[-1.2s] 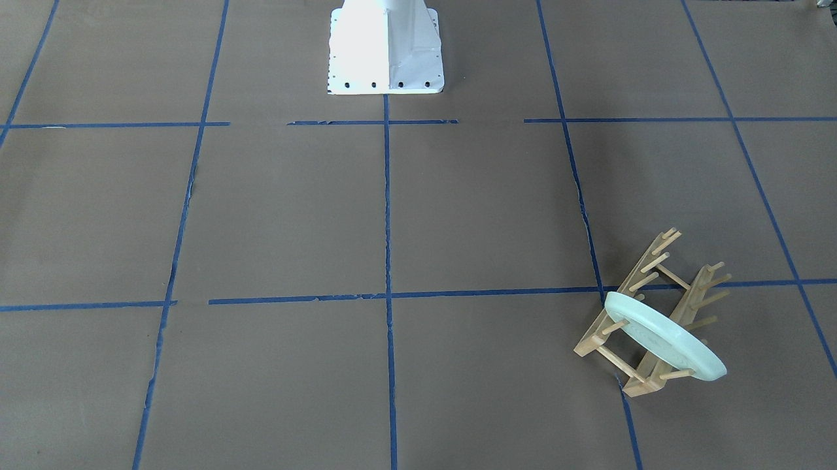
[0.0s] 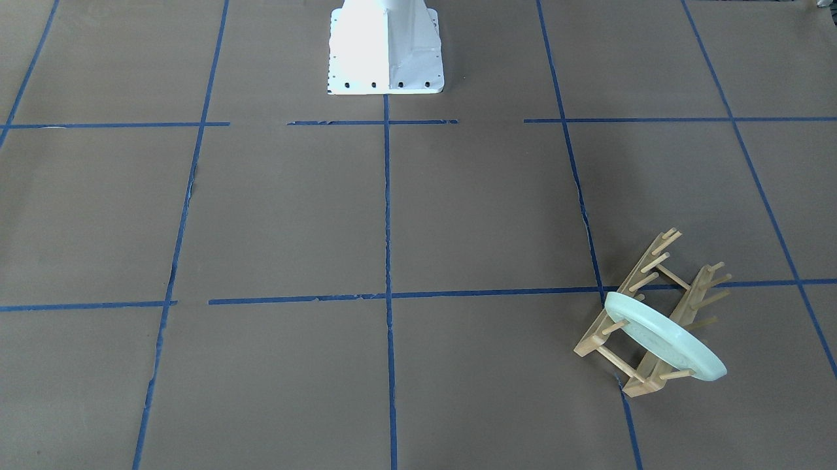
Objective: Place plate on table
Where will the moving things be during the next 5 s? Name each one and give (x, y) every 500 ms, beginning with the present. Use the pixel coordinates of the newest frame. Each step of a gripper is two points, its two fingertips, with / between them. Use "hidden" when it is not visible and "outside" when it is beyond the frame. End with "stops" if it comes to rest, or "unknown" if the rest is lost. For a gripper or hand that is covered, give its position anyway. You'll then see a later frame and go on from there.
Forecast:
robot's left gripper: outside outside (800, 290)/(776, 294) (710, 314)/(711, 342) (688, 328)/(690, 349) (698, 338)/(699, 345) (770, 308)/(770, 308) (734, 296)/(736, 302) (720, 291)/(715, 313) (705, 327)/(700, 360) (697, 349)/(695, 358)

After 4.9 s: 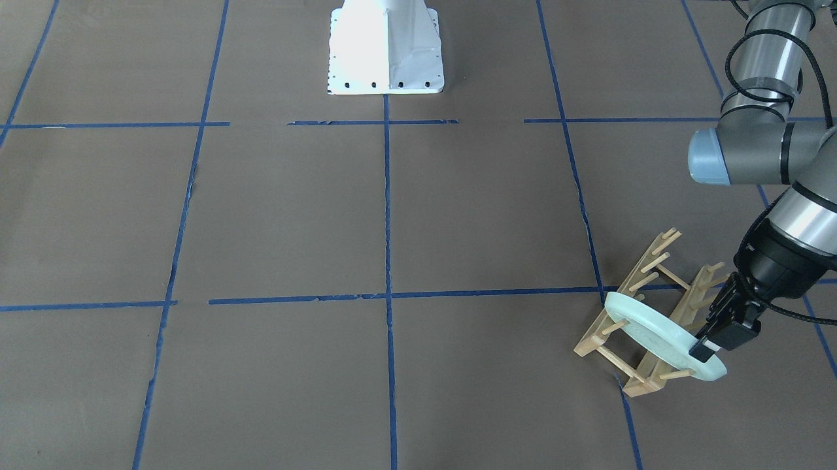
pale green plate: (664, 337) (679, 332) (677, 305) (630, 267) (496, 239) (499, 211) (501, 189) stops
wooden dish rack: (653, 315) (666, 318) (673, 319) stops
robot's left gripper: (697, 347)/(696, 359) (694, 351)/(694, 352) (737, 328)/(737, 329) (646, 290)/(646, 291) (478, 263)/(477, 264) (466, 219)/(465, 220) (468, 204)/(464, 207) (524, 197)/(477, 211) (743, 242)/(676, 238) outside outside

